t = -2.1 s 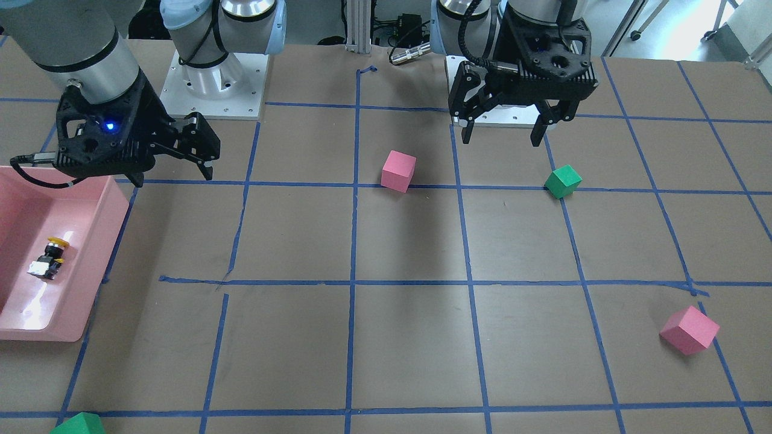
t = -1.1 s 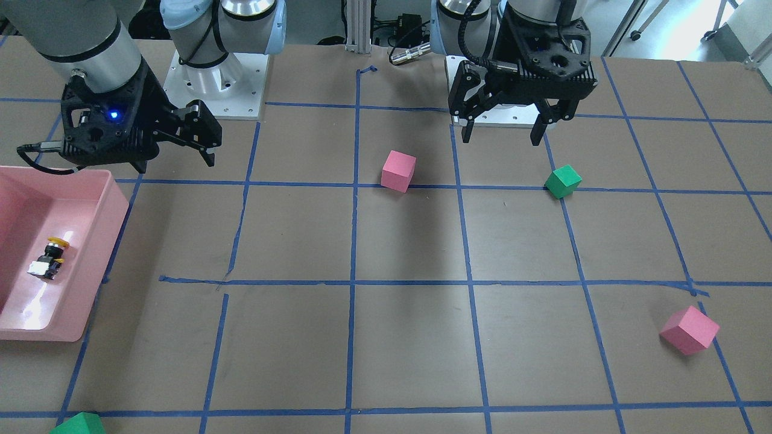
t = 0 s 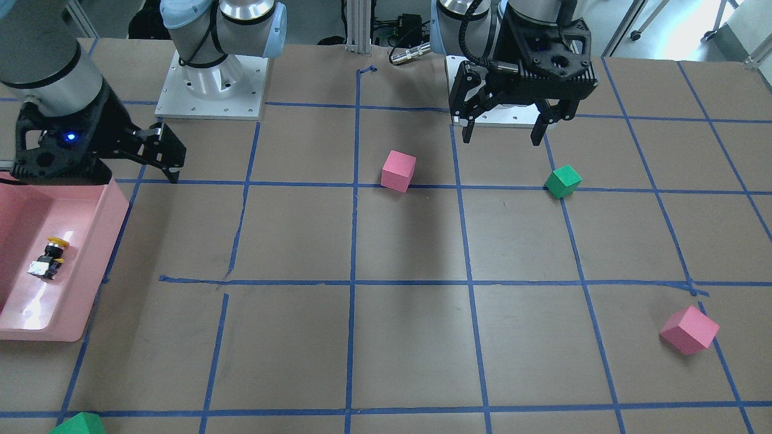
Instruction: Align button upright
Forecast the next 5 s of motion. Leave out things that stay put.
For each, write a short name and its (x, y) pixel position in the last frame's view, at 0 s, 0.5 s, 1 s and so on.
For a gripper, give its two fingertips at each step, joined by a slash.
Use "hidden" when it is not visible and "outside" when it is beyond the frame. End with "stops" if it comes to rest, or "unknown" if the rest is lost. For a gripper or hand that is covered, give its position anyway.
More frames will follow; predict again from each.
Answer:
yellow-capped black push button: (48, 259) (48, 259) (48, 259) (48, 259) (48, 259) (48, 259) (48, 259) (37, 253) (26, 246) (15, 239) (79, 254)
robot's right gripper: (174, 177)/(112, 178) (108, 212)/(48, 206) (68, 239)/(8, 236) (42, 262)/outside (49, 269)/outside (54, 272)/(8, 265) (59, 274)/(15, 267) (71, 269)/(31, 263) (55, 262)/(34, 258) (35, 249)/(13, 245) (45, 246)/(20, 244)

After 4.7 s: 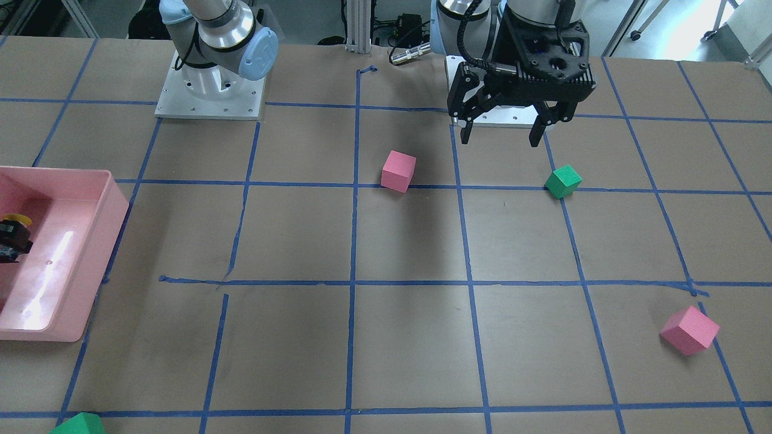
yellow-capped black push button: (10, 237) (113, 262) (217, 290) (297, 316) hidden hidden hidden hidden (364, 325) stops
robot's left gripper: (528, 142)/(465, 140) (528, 141)/(466, 140) (528, 141)/(466, 139) (529, 141)/(467, 139) (531, 139)/(468, 137) (531, 137)/(468, 135) (529, 137)/(467, 135) (524, 142)/(463, 141) (503, 154)/(445, 152) (480, 204)/(427, 201) (444, 246)/(395, 243)
robot's right gripper: (30, 248)/(7, 244) (81, 251)/(55, 251) (240, 288)/(215, 289) (321, 316)/(298, 316) (358, 327)/(337, 327) (376, 325)/(356, 325) (383, 323)/(345, 323) (362, 293)/(312, 298) (282, 238)/(224, 243) (247, 181)/(186, 187) (216, 184)/(155, 186)

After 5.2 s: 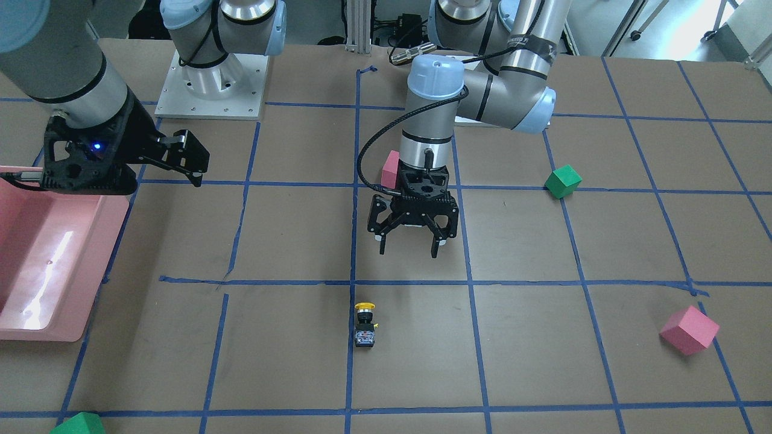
yellow-capped black push button: (364, 325) (364, 325) (364, 325) (364, 325) (364, 325) (364, 325) (364, 325) (363, 325) (353, 292) (350, 280) (350, 275)
robot's left gripper: (431, 254)/(383, 251) (402, 267)/(359, 267) (383, 287)/(343, 287) (378, 297)/(339, 295) (385, 303)/(346, 302) (380, 308)/(354, 308) (376, 309)/(356, 309) (373, 309)/(352, 310) (360, 276)/(340, 280) (336, 240)/(322, 251) (349, 238)/(342, 256)
robot's right gripper: (198, 180)/(138, 180) (186, 161)/(125, 159) (194, 153)/(133, 150) (205, 150)/(145, 149) stops

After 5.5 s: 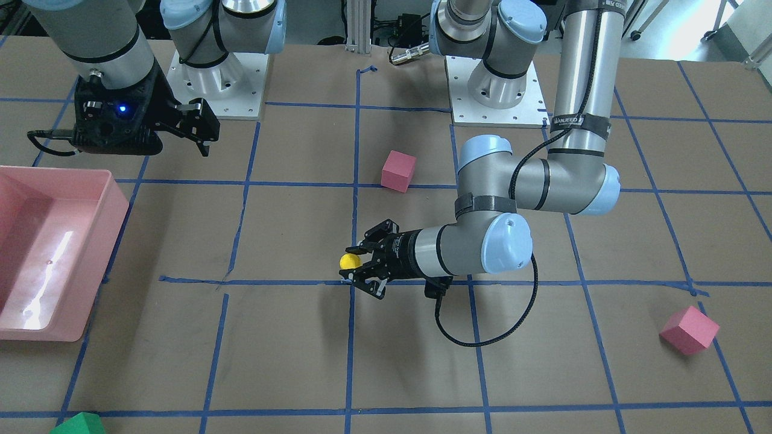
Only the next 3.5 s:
robot's left gripper: (348, 251)/(343, 270) (348, 256)/(343, 275) (356, 244)/(345, 284) (367, 226)/(351, 267) (385, 179)/(356, 206) (449, 153)/(398, 153) (528, 149)/(467, 145) (534, 157)/(473, 153)

